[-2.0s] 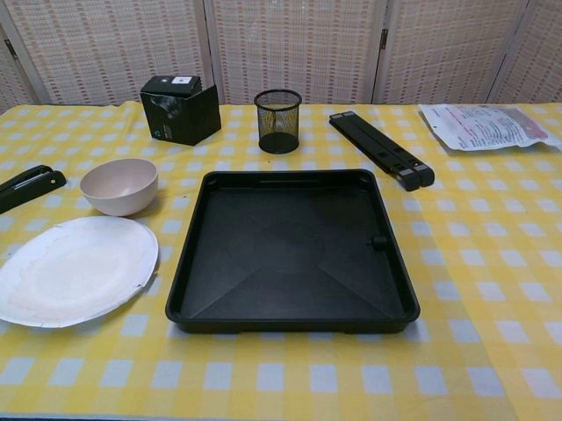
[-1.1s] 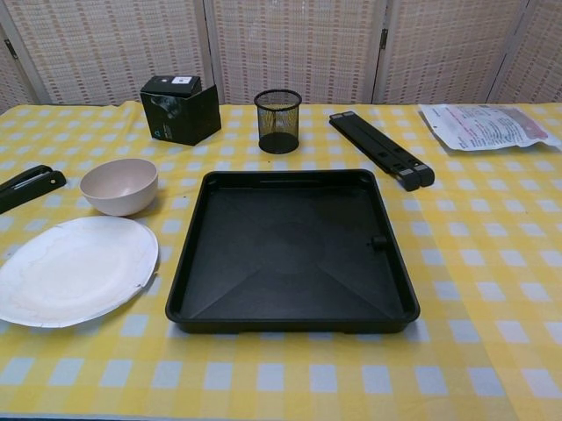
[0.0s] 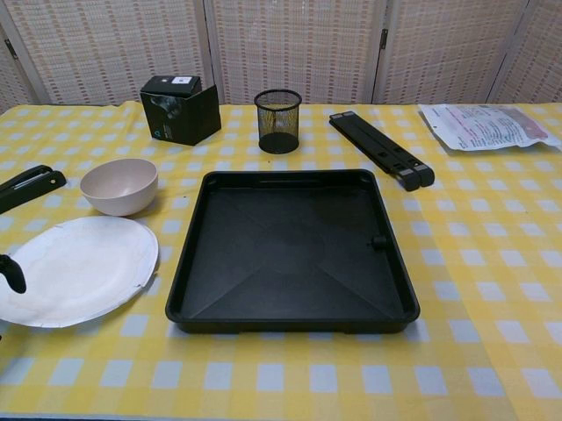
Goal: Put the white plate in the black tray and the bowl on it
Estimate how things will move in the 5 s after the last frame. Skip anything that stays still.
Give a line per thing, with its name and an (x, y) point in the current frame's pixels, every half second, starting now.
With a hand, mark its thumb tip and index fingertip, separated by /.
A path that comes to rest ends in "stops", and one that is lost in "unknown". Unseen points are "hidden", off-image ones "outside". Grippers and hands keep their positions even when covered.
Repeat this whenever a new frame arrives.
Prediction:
white paper plate: (75, 271) (75, 271) (75, 271) (65, 256) (33, 219) (62, 183) (169, 188) (250, 200) (290, 213) (300, 225) (297, 244)
silver robot hand: (0, 338)/(21, 290) (23, 339)/(40, 300) (38, 323)/(45, 303) (25, 291)/(22, 285) outside outside (149, 226)/(148, 218) (196, 234)/(199, 224) (240, 247)/(247, 235) (257, 257)/(263, 246) (270, 292)/(310, 196)

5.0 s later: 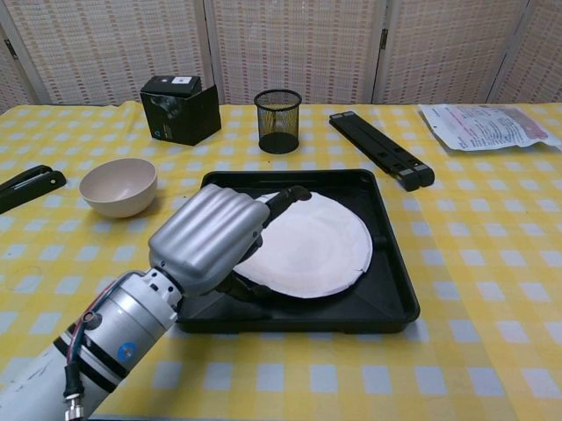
beige bowl: (119, 188) (119, 188) (119, 188) (119, 188) (116, 185) (118, 183) (128, 173) (157, 159) (232, 151) (290, 182) (311, 205)
silver robot hand: (270, 292)/(310, 196) (207, 253)/(244, 155) (155, 218)/(169, 181) (134, 206)/(144, 184) (115, 206)/(124, 185) (111, 208)/(114, 195) (114, 202)/(113, 193) (136, 194)/(135, 183) (205, 191)/(205, 181) (257, 218)/(259, 208) (280, 236)/(282, 228)

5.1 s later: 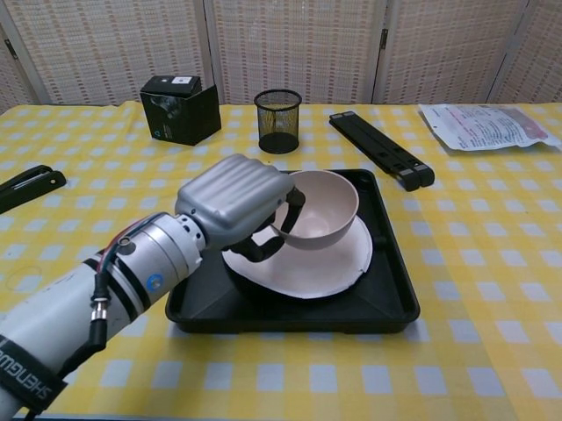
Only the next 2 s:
beige bowl: (313, 210) (315, 223) stops
silver robot hand: (283, 239)/(284, 232) (284, 253)/(287, 246) (280, 232)/(316, 182) (130, 178)/(162, 106) outside

